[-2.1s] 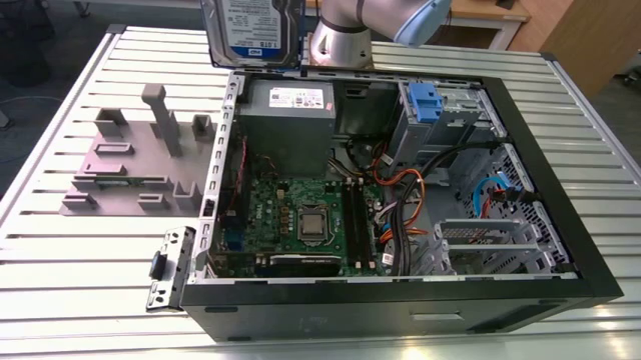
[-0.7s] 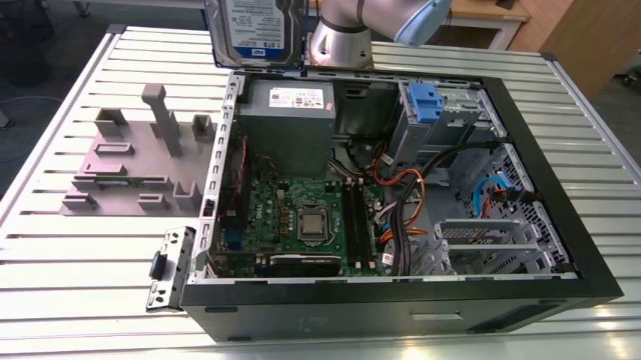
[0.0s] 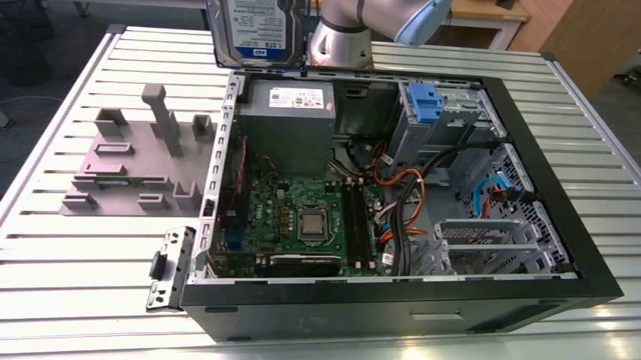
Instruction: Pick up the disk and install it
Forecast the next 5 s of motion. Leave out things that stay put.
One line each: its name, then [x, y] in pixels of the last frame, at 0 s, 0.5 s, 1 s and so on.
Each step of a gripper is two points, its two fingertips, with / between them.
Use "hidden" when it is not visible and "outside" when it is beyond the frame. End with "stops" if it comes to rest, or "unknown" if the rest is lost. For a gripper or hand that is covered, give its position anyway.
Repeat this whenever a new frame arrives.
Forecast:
hard disk in blue caddy: [257, 6] [259, 6] [260, 6] [260, 6] [260, 6] [261, 6] [263, 6] [267, 7] [269, 7] stops

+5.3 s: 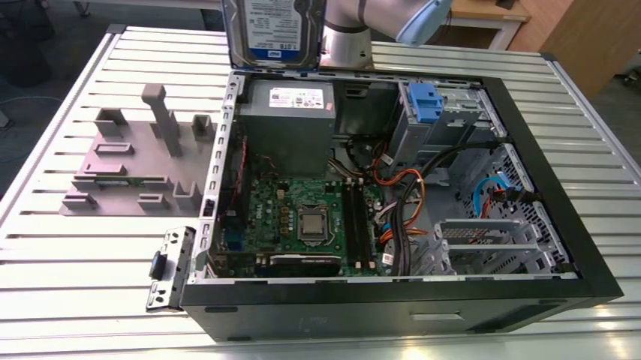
hard disk in blue caddy: [273, 8] [274, 8] [275, 8] [276, 8] [279, 9] [281, 9] [283, 10] [285, 10] [288, 11] stops

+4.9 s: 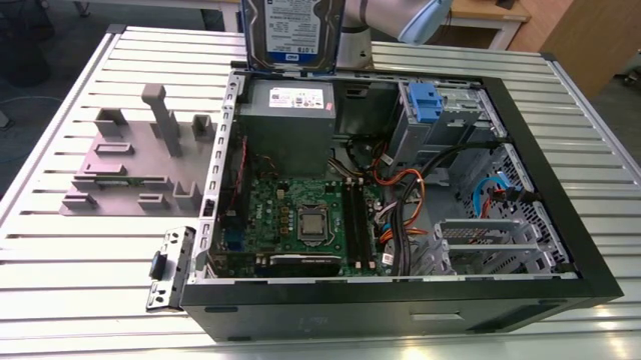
hard disk in blue caddy: [292, 11] [294, 12] [295, 12] [297, 13] [298, 14] [301, 15] [305, 17] [309, 19] [314, 22] [318, 25] [322, 28]
gripper: outside outside outside outside outside outside outside outside outside outside/[295, 0] outside/[303, 9]

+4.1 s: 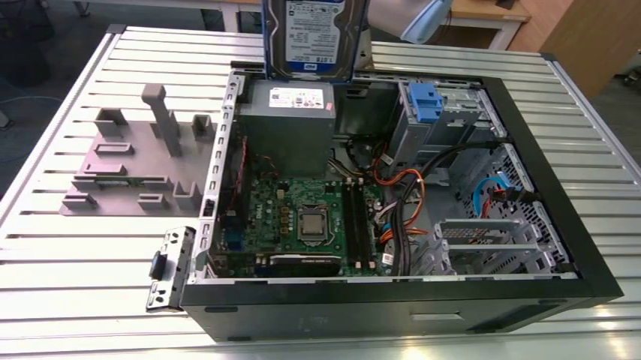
hard disk in blue caddy: [314, 22] [318, 25] [323, 29] [327, 32] [328, 33] [329, 33] stops
gripper: outside outside/[300, 5] outside/[304, 9] outside/[306, 10] outside/[308, 11] stops

